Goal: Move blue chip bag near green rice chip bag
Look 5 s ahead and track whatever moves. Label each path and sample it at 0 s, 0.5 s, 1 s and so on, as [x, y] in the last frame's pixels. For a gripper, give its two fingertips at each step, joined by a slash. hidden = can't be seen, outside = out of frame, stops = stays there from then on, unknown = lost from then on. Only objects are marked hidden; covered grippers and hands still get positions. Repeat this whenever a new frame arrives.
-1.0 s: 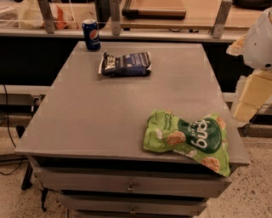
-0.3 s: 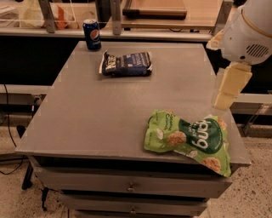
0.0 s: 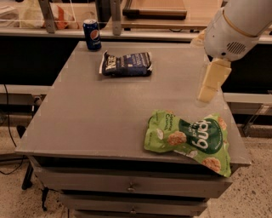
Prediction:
robot gripper: [201, 104]/[192, 43] [186, 96]/[179, 42] [182, 95]/[178, 42] [175, 93]/[176, 42] [161, 89]/[170, 43] [152, 85]/[164, 43] [143, 82]/[162, 44] [137, 80]/[160, 45] [134, 78]/[159, 46] [130, 76]/[151, 48] [129, 72]/[141, 55]

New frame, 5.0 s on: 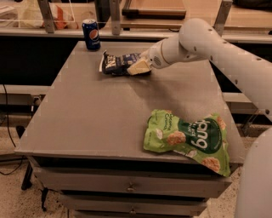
blue chip bag: [126, 64] [127, 63] [129, 62] [130, 53] [133, 47] [140, 49] [151, 60] [161, 70] [169, 79] [173, 81] [177, 83]
robot gripper: [129, 72]/[141, 55] [131, 69]/[140, 57] [134, 66]/[141, 57] [136, 56]/[143, 47] [140, 50]/[147, 40] [148, 52]/[154, 41] [160, 62]/[166, 50] [170, 72]/[176, 59] [177, 82]/[185, 69] [181, 83]/[189, 70] [184, 85]/[193, 73]

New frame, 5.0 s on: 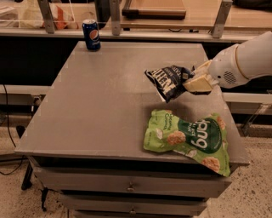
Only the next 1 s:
blue chip bag: [177, 83] [178, 88] [177, 98]
robot gripper: [184, 85]/[193, 73] [186, 93]/[198, 71] [185, 108]/[208, 60]

